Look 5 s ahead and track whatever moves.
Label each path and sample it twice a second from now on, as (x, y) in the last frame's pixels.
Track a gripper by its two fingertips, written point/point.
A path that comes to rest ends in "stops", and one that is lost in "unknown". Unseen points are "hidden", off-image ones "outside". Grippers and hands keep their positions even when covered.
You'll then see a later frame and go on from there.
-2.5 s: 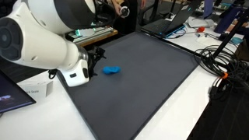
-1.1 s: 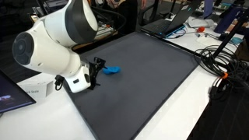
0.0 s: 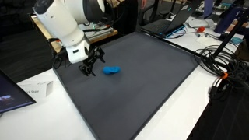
gripper: (94, 75)/(103, 63) (96, 67)/(106, 57) (104, 60)/(115, 52) (107, 55)/(119, 49) (108, 51)/(122, 49) (111, 44)/(125, 44) (115, 41)/(129, 45) (119, 42)/(132, 49) (120, 43)/(133, 50) (122, 46)/(134, 54) (121, 53)/(131, 63)

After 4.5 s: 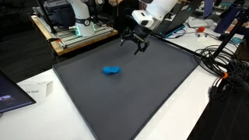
large blue dough lump: (111, 70) (111, 70) (111, 70) (111, 70) (111, 70) (111, 70) (110, 70) (112, 69) (119, 66) (125, 54) (127, 44)
gripper: (122, 46)/(134, 54) (120, 52)/(131, 62) (121, 58)/(130, 69) (119, 61)/(126, 73) (115, 62)/(120, 74) (112, 64)/(116, 74) (113, 68)/(114, 71) (116, 68)/(116, 69) (122, 62)/(122, 63) (126, 50)/(127, 51) (128, 41)/(129, 41)

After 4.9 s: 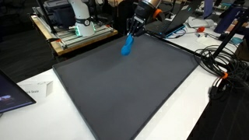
large blue dough lump: (127, 45) (126, 39) (123, 29) (121, 18) (121, 10) (125, 18) (137, 51) (142, 67) stops
small blue dough piece: hidden hidden hidden hidden hidden hidden hidden hidden (146, 12) (146, 15) (144, 19)
gripper: (128, 41)/(128, 42) (127, 35)/(127, 36) (124, 25)/(125, 26) (122, 10)/(122, 10) outside outside outside (120, 0)/outside (127, 11)/(142, 10) (131, 17)/(147, 20) (129, 22)/(144, 28)

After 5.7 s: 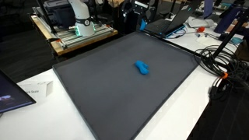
small blue dough piece: (143, 25) (148, 25) (153, 24) (158, 24) (162, 29) (164, 37) (165, 48) (162, 51) (160, 61) (158, 73) (156, 84)
gripper: (125, 23)/(141, 29) (128, 23)/(144, 28) (131, 24)/(147, 27) (142, 29)/(157, 28) (147, 34)/(160, 32) (149, 42)/(163, 40) (149, 52)/(162, 50) (145, 57)/(159, 54) (143, 60)/(158, 57) (141, 63)/(157, 58) (140, 68)/(155, 61)

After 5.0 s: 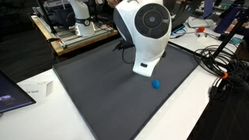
gripper: (140, 68)/(155, 61) (139, 66)/(153, 58) (140, 62)/(155, 55) (139, 54)/(153, 47) (135, 45)/(149, 40) (131, 41)/(146, 39) (133, 39)/(148, 39) (137, 36)/(150, 38) (143, 34)/(155, 37) (153, 32)/(164, 38) (161, 38)/(169, 43)

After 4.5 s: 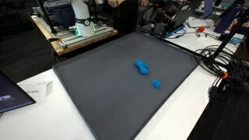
gripper: (152, 32)/(163, 37) (160, 38)/(169, 42) (161, 40)/(170, 44) (156, 46)/(164, 49) (150, 49)/(159, 52) (152, 48)/(161, 46) (140, 46)/(151, 42) (134, 46)/(145, 40) (134, 47)/(144, 40) (131, 51)/(141, 44) (133, 59)/(141, 50)

